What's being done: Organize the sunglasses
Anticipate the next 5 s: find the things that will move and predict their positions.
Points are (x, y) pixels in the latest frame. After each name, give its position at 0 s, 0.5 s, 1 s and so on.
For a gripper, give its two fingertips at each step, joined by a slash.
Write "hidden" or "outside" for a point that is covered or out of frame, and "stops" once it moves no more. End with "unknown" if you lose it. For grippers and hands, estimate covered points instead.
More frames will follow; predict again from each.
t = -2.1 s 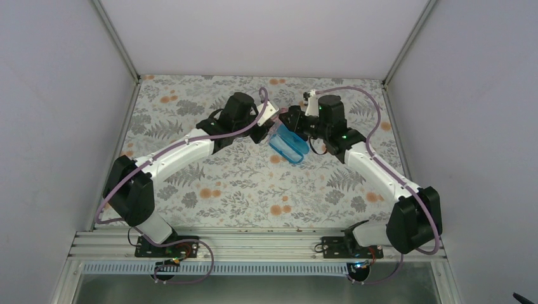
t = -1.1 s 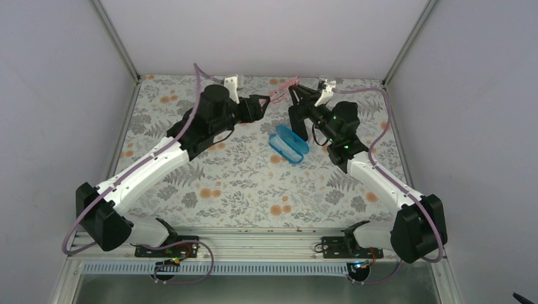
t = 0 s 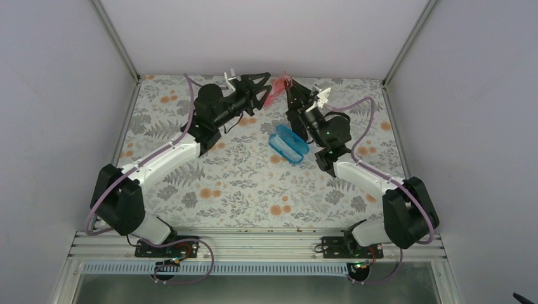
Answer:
pink sunglasses: (276, 92) (274, 101) (274, 116) (272, 127) (273, 132) (273, 133) (274, 138) (275, 136) (284, 149) (290, 151) (291, 142)
robot's left gripper: (271, 87)/(270, 75) (262, 91)/(266, 82) (267, 116)/(274, 119) (270, 124)/(274, 127) (270, 124)/(271, 125) (270, 125)/(270, 125) (270, 125)/(270, 125) (268, 120)/(268, 120) (279, 138)/(280, 138) (282, 136)/(283, 135) (282, 134)/(282, 133)
robot's right gripper: (287, 80)/(288, 80) (286, 88)/(287, 88) (281, 98)/(281, 97) (278, 108)/(278, 107) (277, 111)/(277, 111) (277, 113)/(277, 112) (277, 115)/(277, 115) (284, 126)/(290, 121) (312, 148)/(321, 151) (318, 156)/(326, 160) (319, 156)/(328, 161)

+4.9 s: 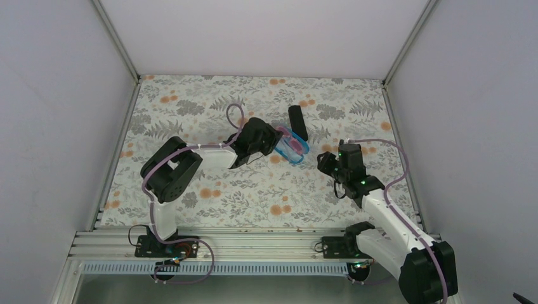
pink sunglasses: (291, 142) (293, 141) (289, 149) (286, 154) (283, 158) (281, 163) (280, 160) stops
translucent blue glasses case: (289, 144) (291, 146) (289, 151) (286, 156) (283, 162) (282, 163) (282, 159) stops
robot's left gripper: (282, 134)/(282, 134) (284, 134)/(285, 134) (281, 142)/(281, 142) (278, 147)/(278, 146) (274, 153)/(274, 152) (273, 156)/(273, 156) (273, 152)/(273, 152) stops
robot's right gripper: (319, 156)/(327, 161) (319, 158)/(328, 162) (319, 158)/(327, 162) (304, 158)/(319, 163) (296, 156)/(307, 158) (291, 163)/(295, 164) stops

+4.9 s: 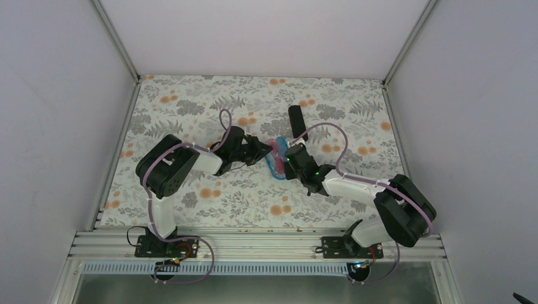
robot's left gripper: (272, 149)/(272, 149) (268, 155)/(272, 150) (264, 158)/(269, 152) (260, 140)/(266, 136) (263, 141)/(266, 140) (264, 145)/(266, 144) (260, 141)/(264, 140) (252, 151)/(257, 149) (261, 164)/(264, 162) stops
robot's right gripper: (290, 161)/(294, 160) (290, 161)/(293, 160) (290, 160)/(293, 160) (289, 161)/(293, 160) (288, 161)/(292, 160) (288, 161)/(292, 160) (286, 160)/(293, 159) (273, 162)/(292, 157) (267, 160)/(287, 155) (261, 163)/(278, 157) (265, 161)/(277, 159)

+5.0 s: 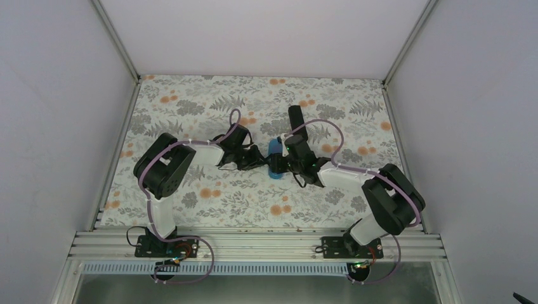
pink sunglasses: (275, 160) (275, 159) (275, 159) (274, 159) (274, 159) (274, 158) hidden hidden hidden hidden (278, 127)
translucent blue glasses case: (276, 159) (276, 159) (275, 159) (274, 158) (274, 158) (274, 157) (274, 157) (275, 156) (276, 144) (278, 133) (278, 127)
robot's left gripper: (264, 164)/(267, 163) (264, 163)/(267, 161) (264, 161)/(267, 159) (262, 155)/(267, 152) (266, 157)/(270, 155) (262, 150)/(270, 147) (215, 122)/(230, 115) (208, 130)/(224, 123) (212, 131)/(227, 124) (213, 130)/(229, 124) (201, 115)/(223, 110)
robot's right gripper: (266, 160)/(278, 158) (278, 150)/(287, 151) (275, 160)/(287, 162) (275, 160)/(284, 161) (274, 159)/(283, 161) (277, 157)/(292, 159) (265, 156)/(290, 156) (269, 163)/(284, 162) (271, 151)/(285, 149) (271, 134)/(287, 132) (269, 117)/(294, 115)

